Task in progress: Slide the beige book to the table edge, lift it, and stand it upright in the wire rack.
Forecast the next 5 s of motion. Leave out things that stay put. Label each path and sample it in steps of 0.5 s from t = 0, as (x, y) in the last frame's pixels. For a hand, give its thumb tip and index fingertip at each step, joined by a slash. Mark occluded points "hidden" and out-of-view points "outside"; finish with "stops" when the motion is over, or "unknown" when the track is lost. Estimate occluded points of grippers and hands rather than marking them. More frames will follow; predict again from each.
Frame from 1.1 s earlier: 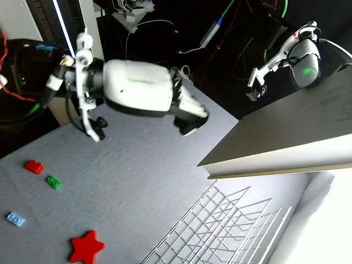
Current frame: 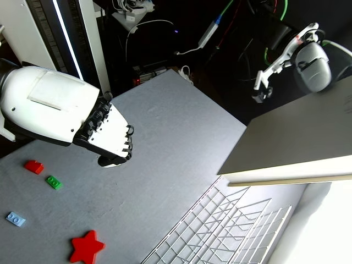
beige book: (320, 137) (315, 145) (311, 152) (306, 159) (302, 164) (296, 168) (286, 173) (290, 179) (290, 186) (290, 192) (285, 195)
left robot hand: (108, 110)/(128, 132) (109, 107)/(129, 130) (111, 105)/(130, 127) (112, 103)/(132, 126) (112, 104)/(133, 127) (110, 106)/(133, 131) (106, 114)/(128, 138) (106, 114)/(129, 137) (107, 114)/(129, 137) stops
right robot hand: (321, 94)/(351, 104) (313, 100)/(346, 109) (305, 107)/(341, 114) (296, 113)/(335, 119) (287, 119)/(325, 125) (277, 125)/(315, 131) (269, 133)/(307, 138) (276, 139)/(312, 143) (276, 145)/(312, 148) (277, 150)/(313, 154) (274, 155)/(311, 159)

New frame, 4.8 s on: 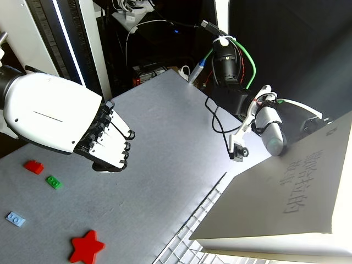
beige book: (289, 195) (278, 196) (267, 198) (260, 195) (262, 194) (263, 198) (252, 203) (240, 204) stops
left robot hand: (109, 113)/(130, 136) (109, 112)/(130, 136) (109, 112)/(130, 136) (109, 112)/(131, 136) (110, 111)/(132, 135) (111, 110)/(133, 134) (112, 109)/(134, 133) (112, 109)/(134, 133) (113, 107)/(135, 131) (113, 107)/(129, 131) (112, 108)/(123, 131)
right robot hand: (278, 154)/(314, 158) (267, 157)/(304, 161) (256, 159)/(295, 164) (249, 158)/(288, 165) (251, 156)/(289, 165) (252, 162)/(293, 169) (253, 163)/(305, 177) (255, 152)/(323, 180) (282, 122)/(342, 167) (322, 128)/(328, 153) (331, 125)/(310, 131)

